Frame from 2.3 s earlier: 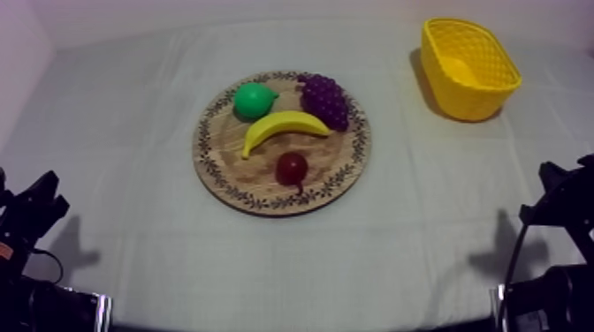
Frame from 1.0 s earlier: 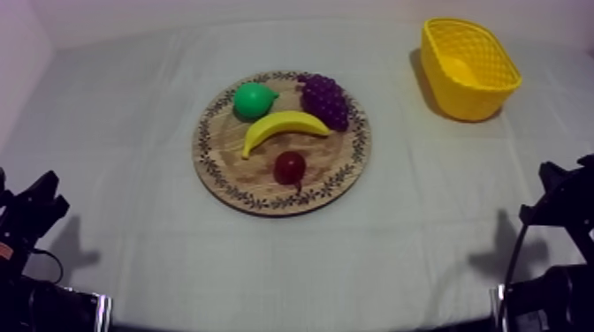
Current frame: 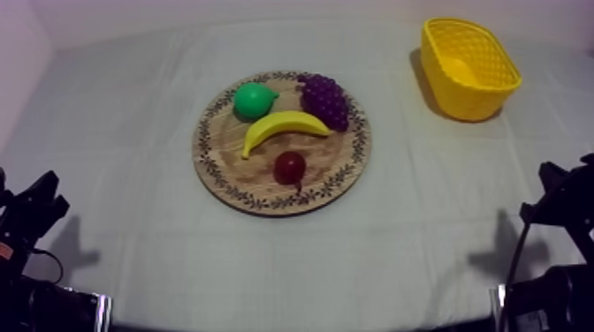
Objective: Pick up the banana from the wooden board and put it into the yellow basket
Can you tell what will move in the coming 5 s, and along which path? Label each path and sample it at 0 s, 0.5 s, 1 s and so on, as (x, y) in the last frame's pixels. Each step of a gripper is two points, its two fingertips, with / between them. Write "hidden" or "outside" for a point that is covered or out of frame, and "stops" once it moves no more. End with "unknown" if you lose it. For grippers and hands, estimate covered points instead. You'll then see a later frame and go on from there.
robot's right gripper: (544, 167)/(545, 167) (544, 165)/(544, 165) (559, 118)/(559, 118) (537, 40)/(538, 40) (481, 12)/(482, 11) (425, 5)/(425, 4) (404, 21)/(404, 20) (401, 29)/(402, 28) (387, 12)/(387, 11) (368, 9)/(368, 5) (351, 25)/outside

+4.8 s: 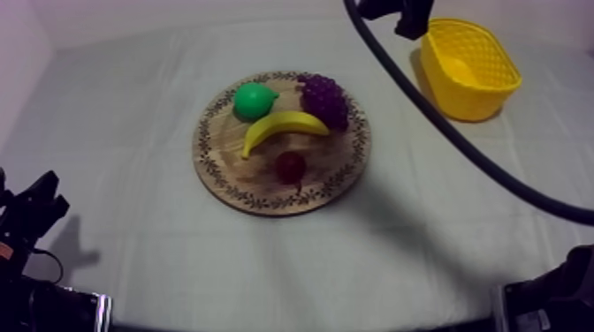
yellow banana: (284, 126) (284, 126) (284, 126) (284, 126) (281, 126) (295, 82) (408, 20) (448, 18) (458, 40) (469, 61) (469, 67)
robot's right gripper: (362, 16)/outside (327, 35)/outside (283, 96)/(285, 60) (285, 127)/(287, 97) (285, 131)/(285, 113) (295, 91)/(296, 76) outside outside (482, 12)/(496, 12) (467, 51)/(486, 51) (484, 37)/(498, 36)

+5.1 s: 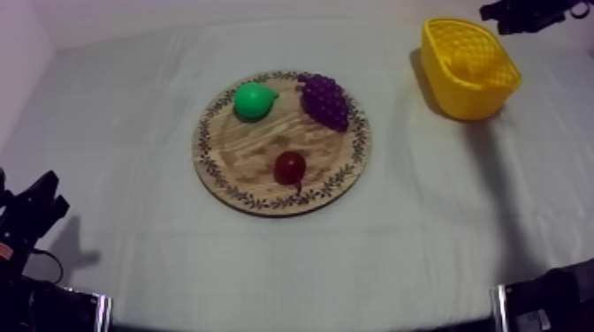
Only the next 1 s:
robot's right gripper: (500, 30)/(505, 29) (548, 45)/(549, 45) (546, 148)/(547, 148)

